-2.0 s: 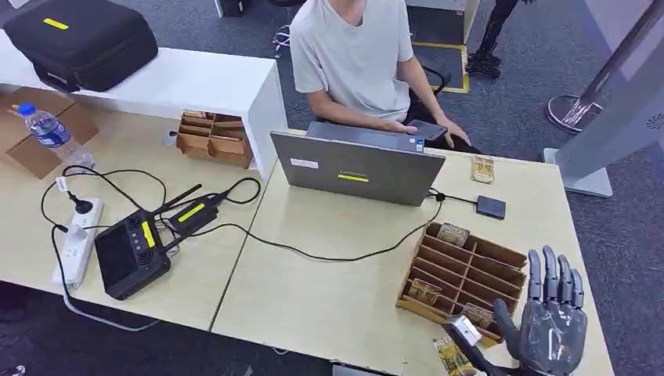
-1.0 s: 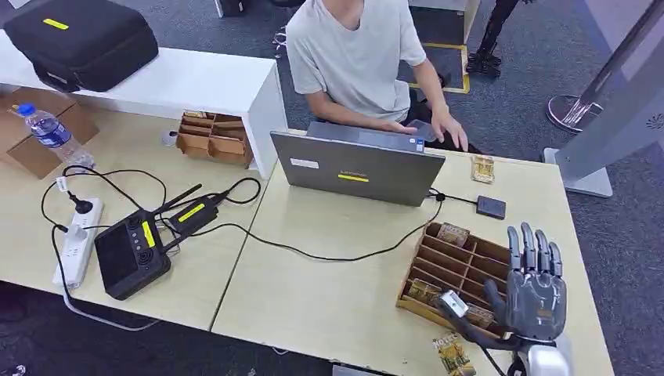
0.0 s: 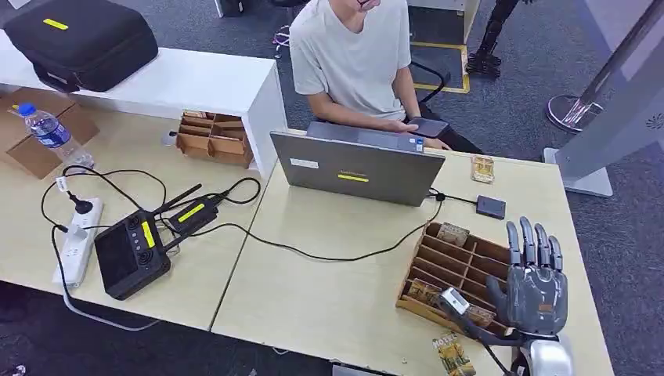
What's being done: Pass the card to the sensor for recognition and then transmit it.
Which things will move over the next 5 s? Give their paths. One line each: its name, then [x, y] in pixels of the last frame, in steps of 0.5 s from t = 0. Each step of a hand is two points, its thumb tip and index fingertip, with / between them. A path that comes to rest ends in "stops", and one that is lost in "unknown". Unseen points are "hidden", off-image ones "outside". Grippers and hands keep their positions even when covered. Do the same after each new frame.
right robot hand: [491, 277]/[510, 223] [491, 274]/[510, 221] [500, 263]/[507, 247] [507, 261]/[510, 252] [502, 267]/[514, 241] [494, 274]/[517, 227] [492, 276]/[514, 224] [488, 272]/[507, 219] [485, 269]/[502, 216] stops

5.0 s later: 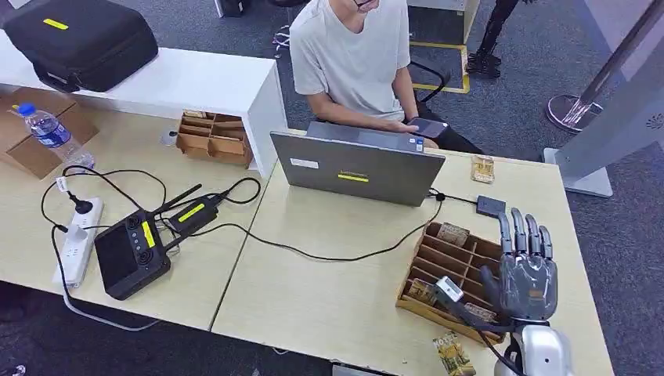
right robot hand: [485, 267]/[501, 214] [490, 269]/[509, 214] [493, 269]/[513, 214] [498, 265]/[510, 232] [503, 262]/[508, 250] [508, 264]/[512, 253] [508, 263]/[512, 251] [503, 264]/[515, 234] [497, 267]/[524, 217] [498, 269]/[524, 218] [499, 273]/[520, 218]

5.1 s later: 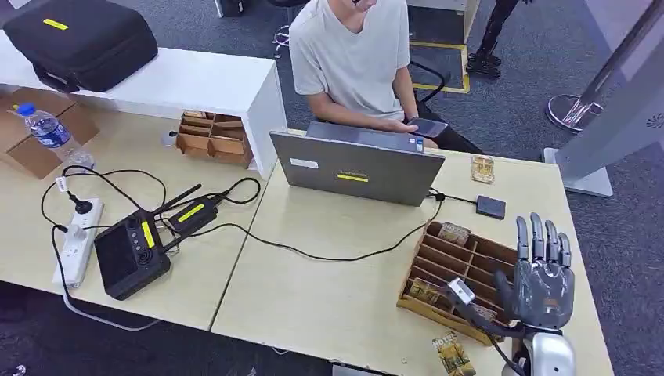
right robot hand: [499, 273]/[520, 218] [499, 270]/[519, 216] [498, 269]/[519, 215] [506, 263]/[515, 235] [510, 257]/[517, 241] [507, 253]/[527, 226] [505, 249]/[537, 211] [497, 259]/[527, 206] [486, 273]/[498, 210] [479, 265]/[488, 201] [478, 260]/[488, 197]
human hand on the right: outside outside outside outside outside outside outside outside [450, 134]/[459, 143] [453, 110]/[453, 125] [397, 22]/[394, 10]

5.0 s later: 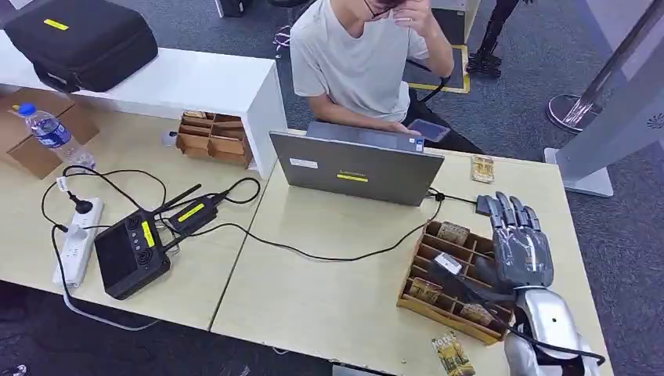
yellow printed card: hidden [501, 258] [501, 258] [501, 258] [502, 259] [503, 259] [506, 256] [506, 257] [506, 257] [522, 242] [545, 220]
right robot hand: [478, 260]/[488, 197] [487, 261]/[501, 198] [488, 259]/[504, 199] [489, 259]/[505, 199] [495, 264]/[513, 203] [499, 259]/[506, 225] [510, 256]/[510, 239] [513, 256]/[511, 241] [513, 256]/[512, 239] [532, 241]/[532, 221] [555, 219]/[557, 197]
human hand on the right: [397, 22]/[394, 10] [411, 3]/[406, 0] outside outside outside outside outside outside outside outside outside

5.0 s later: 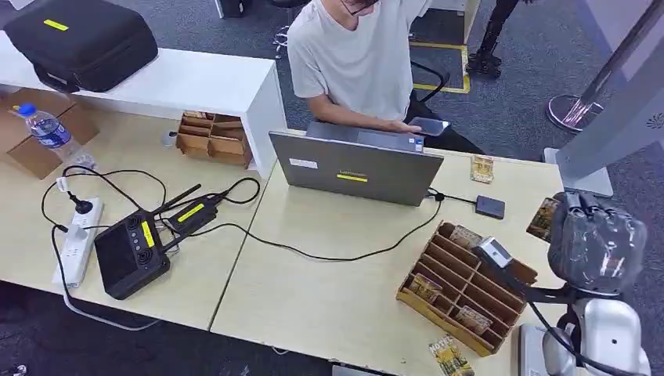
yellow printed card: [545, 220] [544, 173] [508, 156] [473, 139] [438, 122] hidden hidden hidden hidden [483, 170] [485, 171]
right robot hand: [555, 219]/[557, 197] [553, 171]/[556, 149] [516, 154]/[516, 132] [479, 136]/[477, 115] [442, 118]/[437, 98] [434, 117]/[428, 86] [426, 115]/[420, 75] [467, 111]/[466, 63] [521, 107]/[526, 52] [553, 105]/[562, 45] outside
human hand on the right: outside outside outside outside [412, 124]/[434, 126] [419, 119]/[437, 124] [427, 115]/[440, 123] [443, 133]/[459, 143] [460, 156]/[481, 168] [472, 171]/[492, 182] [475, 173]/[489, 181]

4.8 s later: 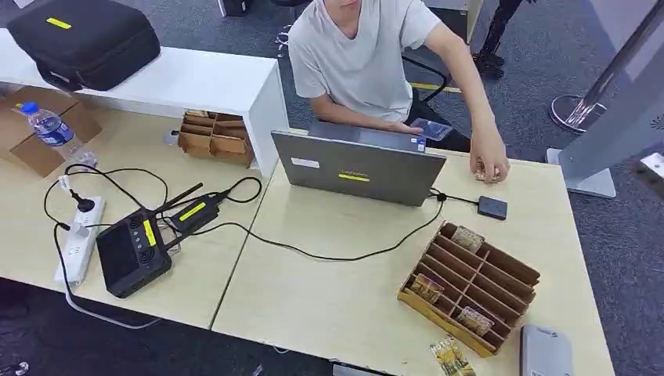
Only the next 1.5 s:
human hand on the right: [474, 172]/[489, 181] [475, 173]/[490, 181] [475, 177]/[489, 185] [479, 223]/[506, 245]

